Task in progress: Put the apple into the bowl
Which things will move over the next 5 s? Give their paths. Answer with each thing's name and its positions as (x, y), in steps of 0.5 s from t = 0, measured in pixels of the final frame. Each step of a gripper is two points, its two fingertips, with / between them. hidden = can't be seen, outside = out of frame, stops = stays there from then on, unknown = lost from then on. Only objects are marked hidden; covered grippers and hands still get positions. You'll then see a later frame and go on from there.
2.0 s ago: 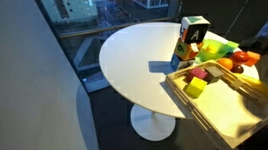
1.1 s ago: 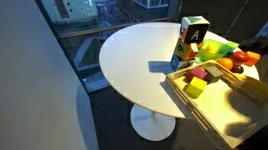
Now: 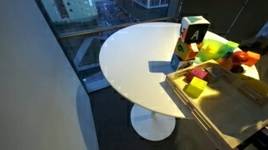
black robot gripper: outside outside outside outside outside (259, 50)/(252, 41) (249, 58)/(242, 48) (244, 61)/(239, 51) (243, 61)/(240, 54) (246, 60)/(242, 54) (247, 54)/(244, 49)

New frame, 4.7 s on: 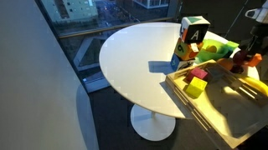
red apple: (242, 57) (242, 51) (242, 44) (234, 41) (227, 39) (224, 43) (221, 47) stops
black robot gripper: (247, 60)/(243, 54) (248, 51)/(244, 46) (248, 43)/(245, 39) (240, 41)/(238, 37) (232, 39)/(230, 35) (228, 43)/(226, 39) (224, 47)/(222, 42) (230, 47)/(227, 41) (238, 47)/(233, 40) (247, 47)/(240, 38) (266, 47)/(258, 38)

